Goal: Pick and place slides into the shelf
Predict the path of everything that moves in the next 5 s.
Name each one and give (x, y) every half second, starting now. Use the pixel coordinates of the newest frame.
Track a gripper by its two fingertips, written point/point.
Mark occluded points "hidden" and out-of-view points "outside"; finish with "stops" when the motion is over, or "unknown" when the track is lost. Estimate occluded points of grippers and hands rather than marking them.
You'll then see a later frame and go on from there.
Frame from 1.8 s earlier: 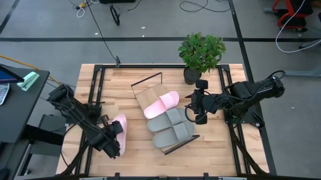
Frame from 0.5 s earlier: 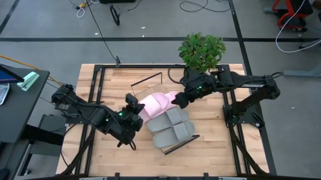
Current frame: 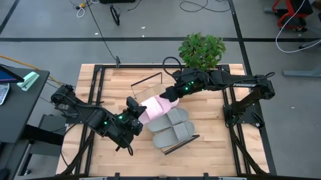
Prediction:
pink slide sandal: (149, 111) (152, 107) (153, 104) (153, 102) (153, 101) (154, 98) (160, 93) (166, 94) (166, 94) (162, 93) (158, 91)
robot's left gripper: (146, 107)/(146, 107) (146, 105)/(146, 106) (145, 104)/(145, 104) (146, 101)/(146, 101) (146, 101)/(146, 101) (144, 96)/(144, 99) (138, 87)/(140, 91) (133, 79)/(136, 83) (131, 77)/(134, 81) stops
robot's right gripper: (160, 96)/(164, 95) (168, 99)/(172, 97) (167, 98)/(171, 97) (166, 98)/(169, 97) (167, 95)/(167, 95) (169, 91)/(170, 90) (175, 88)/(176, 87) (186, 95)/(186, 95) (186, 97)/(186, 97) (180, 91)/(181, 91) (177, 87)/(177, 88)

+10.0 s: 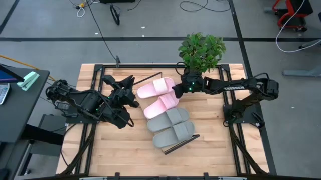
robot's right gripper: (172, 88)/(173, 87) (172, 86)/(174, 85) (173, 88)/(176, 85) (173, 87)/(177, 84) (171, 84)/(175, 80) (169, 86)/(173, 82) (166, 88)/(170, 85) (164, 90)/(166, 87) (164, 90)/(166, 87) (164, 93)/(164, 92) (162, 88)/(162, 88)

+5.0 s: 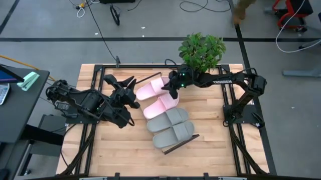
robot's right gripper: (162, 88)/(162, 88) (164, 89)/(164, 89) (163, 91)/(163, 90) (163, 92)/(164, 91) (164, 94)/(166, 88) (163, 84)/(164, 81) (164, 80)/(164, 80) (159, 84)/(159, 84) (157, 83)/(157, 83) (161, 91)/(161, 91) (178, 100)/(178, 100)

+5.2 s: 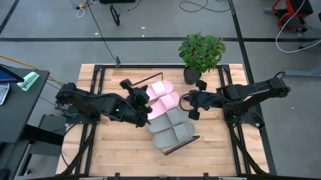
robot's left gripper: (146, 84)/(146, 84) (168, 101)/(168, 101) (179, 100)/(179, 101) (173, 105)/(173, 105) (150, 92)/(150, 92) (135, 89)/(135, 89) (128, 94)/(128, 94) (128, 95)/(128, 95) (121, 93)/(121, 93) (121, 96)/(121, 96) (125, 103)/(125, 103)
robot's right gripper: (183, 99)/(183, 99) (195, 99)/(195, 99) (201, 100)/(201, 100) (201, 104)/(201, 104) (199, 107)/(199, 107) stops

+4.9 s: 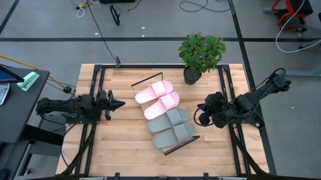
robot's right gripper: (198, 106)/(198, 106) (192, 110)/(192, 110) (190, 102)/(190, 102) (205, 97)/(205, 97) (208, 106)/(208, 106) (203, 114)/(203, 114) stops

